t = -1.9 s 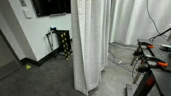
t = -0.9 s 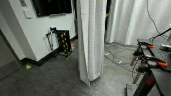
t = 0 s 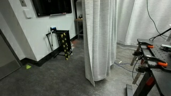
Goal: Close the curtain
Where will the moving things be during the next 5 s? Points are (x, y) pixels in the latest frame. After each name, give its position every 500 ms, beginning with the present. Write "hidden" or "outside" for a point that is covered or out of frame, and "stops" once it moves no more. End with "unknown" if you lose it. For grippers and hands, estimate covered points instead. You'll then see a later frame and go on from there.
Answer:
light grey curtain: (100, 39) (96, 43) (92, 43) (90, 40) (92, 38) (95, 40) (96, 42) (95, 42) (92, 39) (92, 38) (93, 40)

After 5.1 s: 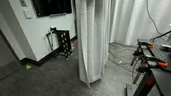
light grey curtain: (93, 40) (93, 41) (90, 41) (84, 42) (80, 43) (76, 43) (72, 45) (63, 46) (54, 47) (53, 47) (51, 47)

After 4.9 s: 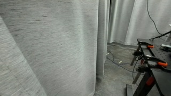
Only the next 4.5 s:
light grey curtain: (52, 47) (51, 47) (52, 46) (53, 46) (54, 46) (55, 46) (56, 46) (56, 45) (74, 44) (89, 43)

